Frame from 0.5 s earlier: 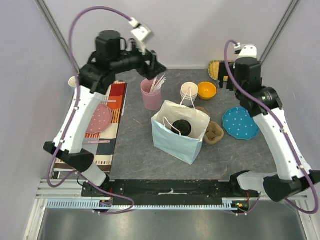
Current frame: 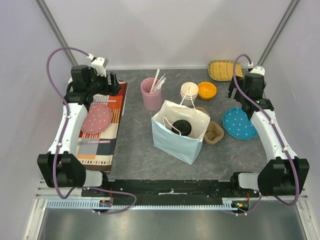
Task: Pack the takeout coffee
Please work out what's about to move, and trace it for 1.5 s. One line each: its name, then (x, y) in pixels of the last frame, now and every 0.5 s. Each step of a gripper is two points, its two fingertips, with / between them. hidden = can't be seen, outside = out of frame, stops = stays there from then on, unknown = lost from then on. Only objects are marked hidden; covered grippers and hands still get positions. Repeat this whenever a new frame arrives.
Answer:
robot's left gripper: (109, 84)/(122, 87) (109, 104)/(121, 106) (109, 109)/(121, 111) (109, 110)/(122, 113)
robot's right gripper: (231, 92)/(249, 96) (228, 104)/(245, 109) (227, 110)/(243, 114) (226, 111)/(242, 115)

